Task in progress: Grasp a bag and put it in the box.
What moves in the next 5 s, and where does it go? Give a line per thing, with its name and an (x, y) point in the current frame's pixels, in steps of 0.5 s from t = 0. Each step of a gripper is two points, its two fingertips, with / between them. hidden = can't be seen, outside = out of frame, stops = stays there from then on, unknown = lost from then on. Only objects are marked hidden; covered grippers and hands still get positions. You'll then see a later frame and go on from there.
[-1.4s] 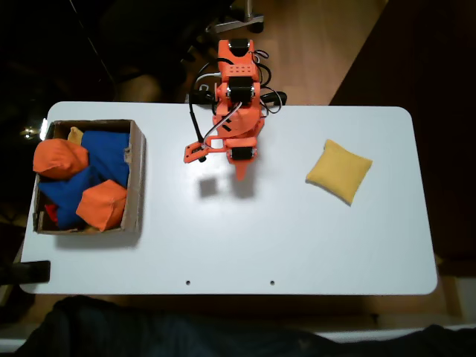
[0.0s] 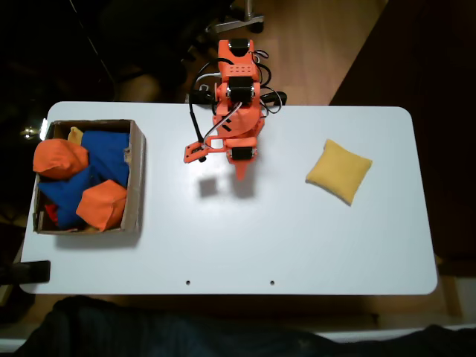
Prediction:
gripper: (240, 181)/(240, 181) (240, 181)/(240, 181) (240, 181)/(240, 181) (240, 181)/(240, 181) (240, 181)/(240, 181) (239, 181)/(239, 181) (239, 182)/(239, 182) (244, 182)/(244, 182) (249, 182)/(249, 182) (257, 186)/(257, 186) (269, 189)/(269, 189)

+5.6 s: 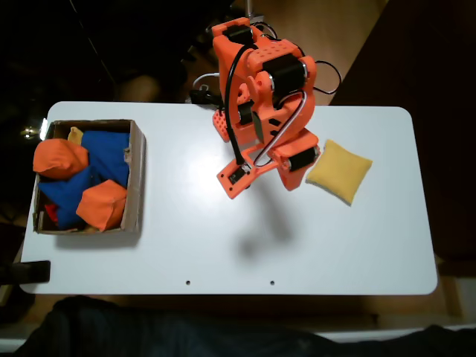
gripper: (290, 189)/(290, 189) (306, 184)/(306, 184) (320, 175)/(320, 175) (324, 173)/(324, 174) (328, 172)/(329, 173) (329, 169)/(330, 170) (322, 167)/(338, 173) (325, 164)/(354, 173) (326, 162)/(354, 170) (324, 162)/(350, 167) (324, 162)/(358, 167)

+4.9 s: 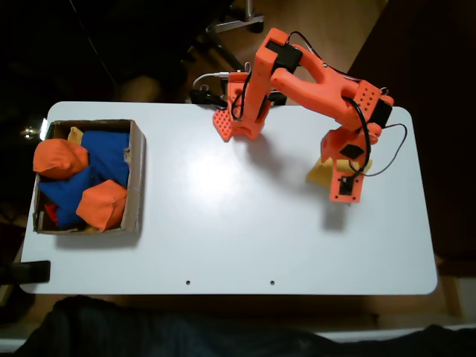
gripper: (324, 162)/(356, 167) (321, 161)/(362, 172) (316, 160)/(353, 177) (314, 160)/(348, 178) (319, 163)/(354, 181) (319, 166)/(354, 185) (320, 168)/(353, 188) (324, 171)/(349, 184) (326, 170)/(339, 177) (322, 168)/(334, 174) (327, 169)/(337, 174)

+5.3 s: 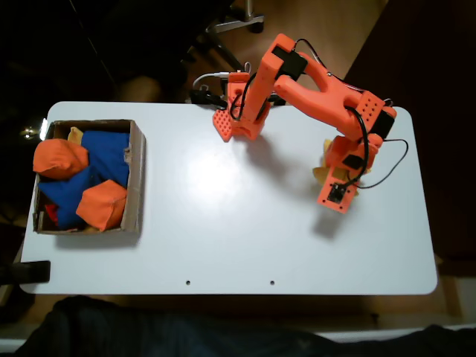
yellow bean bag: (341, 170) (341, 181) (331, 194) (293, 205) (254, 207) (210, 199) (168, 188) (132, 176) (95, 164) (75, 158) (67, 156)
gripper: (330, 170)/(340, 175) (333, 176)/(343, 181) (320, 190)/(330, 198) (285, 201)/(293, 210) (248, 203)/(251, 213) (212, 194)/(211, 204) (162, 177)/(154, 185) (124, 163)/(113, 169) (99, 157)/(84, 161) (82, 158)/(67, 161) (72, 156)/(57, 158)

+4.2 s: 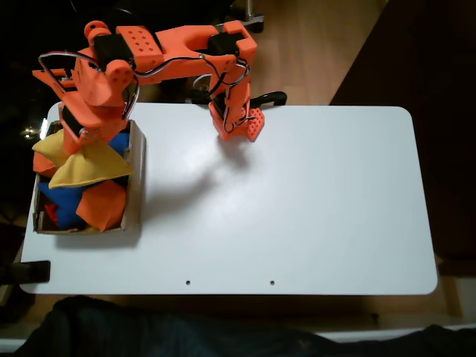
yellow bean bag: (80, 159) (72, 157) (64, 156) (61, 157) (68, 163) stops
gripper: (89, 158)/(75, 161) (80, 158)/(65, 160) (66, 154)/(51, 156) (64, 154)/(45, 155) (54, 153)/(10, 155) (73, 162)/(24, 170) (86, 165)/(32, 178) (101, 167)/(42, 184) (125, 179)/(71, 198) (155, 188)/(114, 205) (184, 197)/(169, 205)

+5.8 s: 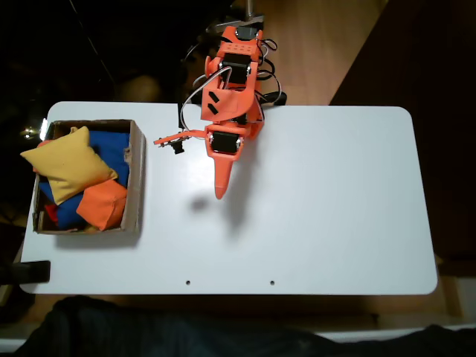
gripper: (223, 197)/(221, 200) (231, 191)/(231, 191) (231, 185)/(231, 185) (232, 180)/(232, 180) (234, 178)/(234, 178) (238, 179)/(238, 179) stops

